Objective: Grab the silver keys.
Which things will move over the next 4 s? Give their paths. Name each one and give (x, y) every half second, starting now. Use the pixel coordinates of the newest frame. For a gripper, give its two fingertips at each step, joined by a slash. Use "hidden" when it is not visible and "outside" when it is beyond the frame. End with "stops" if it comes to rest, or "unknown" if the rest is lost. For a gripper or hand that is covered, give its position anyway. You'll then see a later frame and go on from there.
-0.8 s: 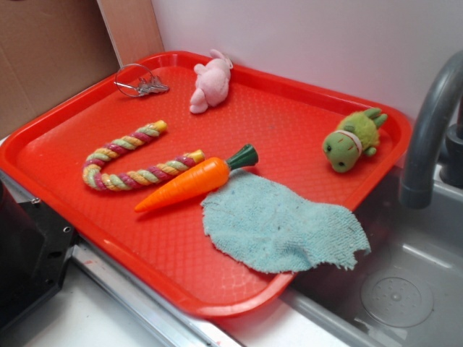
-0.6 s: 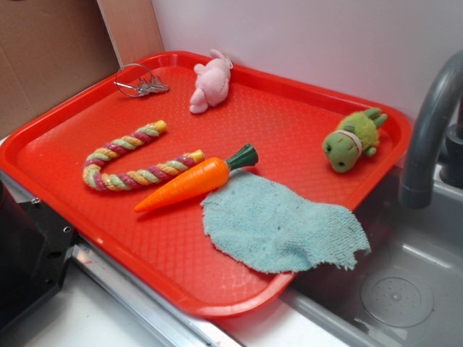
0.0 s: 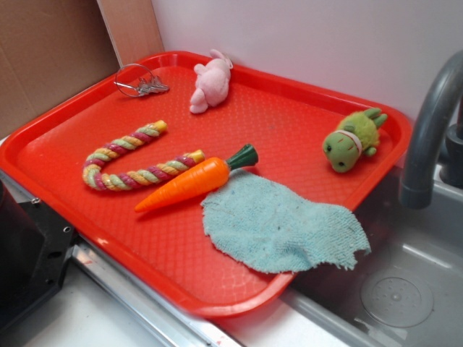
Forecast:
robot's right gripper: outside outside outside (49, 4)/(73, 39) (105, 24)/(120, 51) (107, 31)/(120, 58) (118, 54)/(130, 80) (139, 86)/(148, 104) (139, 78)/(143, 86)

